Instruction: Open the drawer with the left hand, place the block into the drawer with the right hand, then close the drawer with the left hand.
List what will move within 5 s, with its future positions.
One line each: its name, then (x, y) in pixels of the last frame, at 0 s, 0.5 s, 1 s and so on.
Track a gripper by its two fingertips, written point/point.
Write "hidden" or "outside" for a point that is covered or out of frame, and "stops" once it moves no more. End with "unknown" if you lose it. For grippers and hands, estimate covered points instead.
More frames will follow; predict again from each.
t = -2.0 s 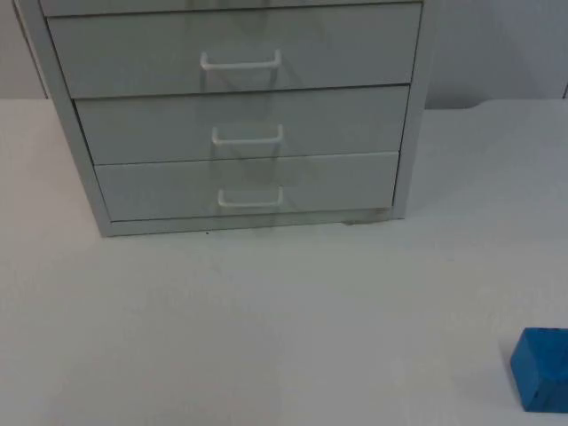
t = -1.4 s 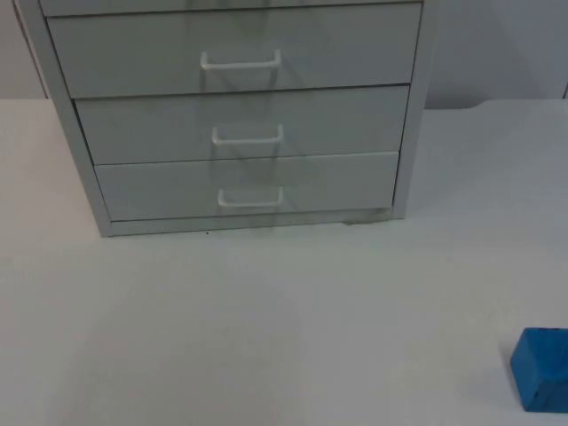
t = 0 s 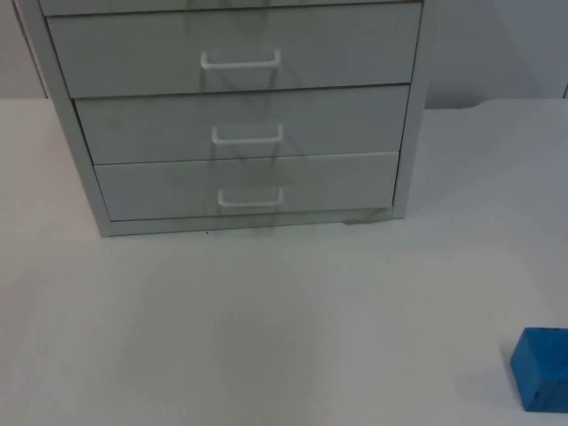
gray drawer with white handle: (249, 186) (249, 186) (249, 186) (249, 186) (249, 186) (249, 186) (249, 186) (249, 186) (249, 194) (248, 231) (247, 256)
robot's left gripper: outside outside/(30, 126) (206, 155)/(241, 192) (248, 205)/(258, 257) (283, 210)/(282, 258) (244, 195)/(246, 239) (259, 199)/(261, 243) (253, 217)/(254, 249) (250, 228)/(250, 232) (241, 312)/(241, 316) (236, 369)/(236, 374)

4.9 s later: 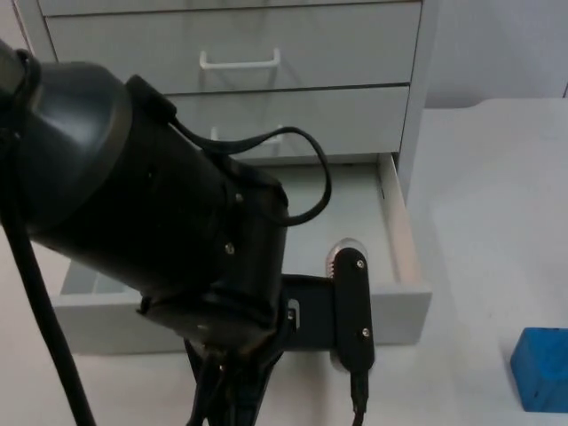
blue block: (548, 369) (548, 369) (548, 369) (548, 369) (548, 369) (548, 369) (548, 369) (548, 369) (548, 369) (548, 369) (558, 342)
robot's left gripper: (237, 364)/(237, 369) (248, 377)/(247, 384) (229, 354)/(232, 419) (211, 263)/(225, 331) (158, 156)/(193, 222) outside outside outside outside stops
robot's right gripper: outside outside outside outside outside outside outside outside (556, 331)/outside (517, 352)/outside (542, 351)/outside

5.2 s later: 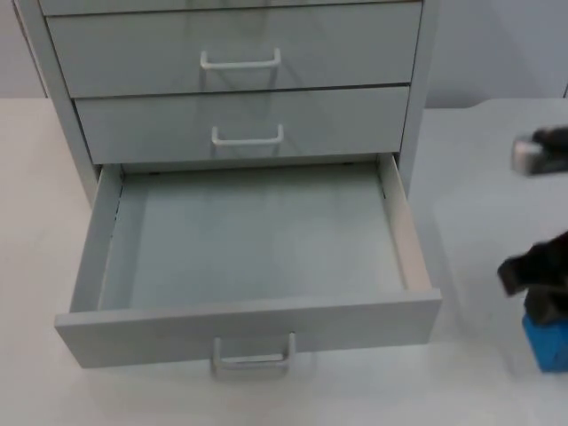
blue block: (562, 331) hidden (552, 191) (389, 212) (332, 227) (322, 259) stops
robot's right gripper: (561, 305)/outside outside (543, 155)/outside (347, 182)/(395, 164) (301, 215)/(344, 200) (297, 238)/(340, 224) (296, 185)/(354, 171) (336, 189)/(400, 163) (407, 271)/(471, 240) (495, 219)/(565, 197) outside

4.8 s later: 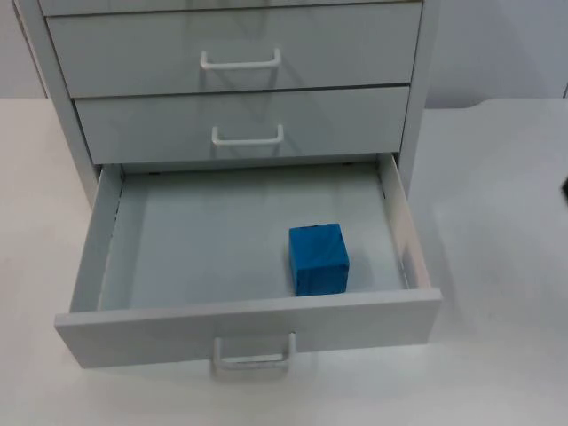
gray drawer with white handle: (249, 262) (249, 262) (249, 262) (249, 262) (249, 262) (249, 262) (249, 262) (249, 262) (249, 262) (249, 262) (249, 240)
blue block: (319, 259) (319, 259) (319, 259) (319, 259) (319, 259) (319, 259) (319, 259) (319, 259) (319, 259) (319, 259) (314, 221)
robot's left gripper: outside outside outside outside outside (93, 154)/(93, 154) (217, 283)/(217, 283) (239, 314)/(239, 314) (231, 362)/(231, 362) (230, 350)/(230, 350) (241, 303)/(241, 303)

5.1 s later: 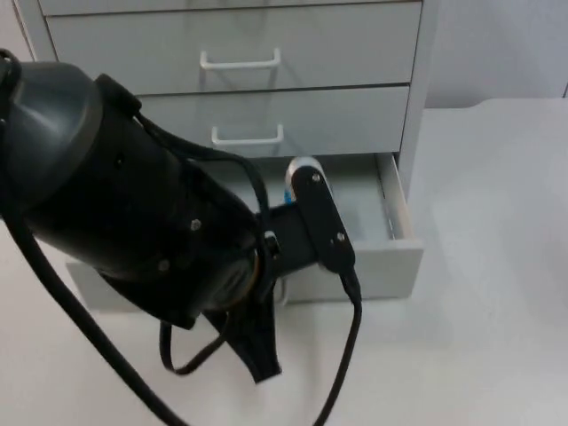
gray drawer with white handle: (248, 234) (248, 203) (249, 196) (249, 189) stops
blue block: (312, 211) (308, 171) hidden hidden hidden hidden hidden hidden hidden hidden hidden
robot's left gripper: (247, 286)/(247, 286) (230, 222)/(230, 222) (227, 191)/(227, 191) (206, 196)/(206, 196) (234, 174)/(234, 174) (227, 134)/(227, 134) (84, 95)/(84, 95) outside outside outside outside

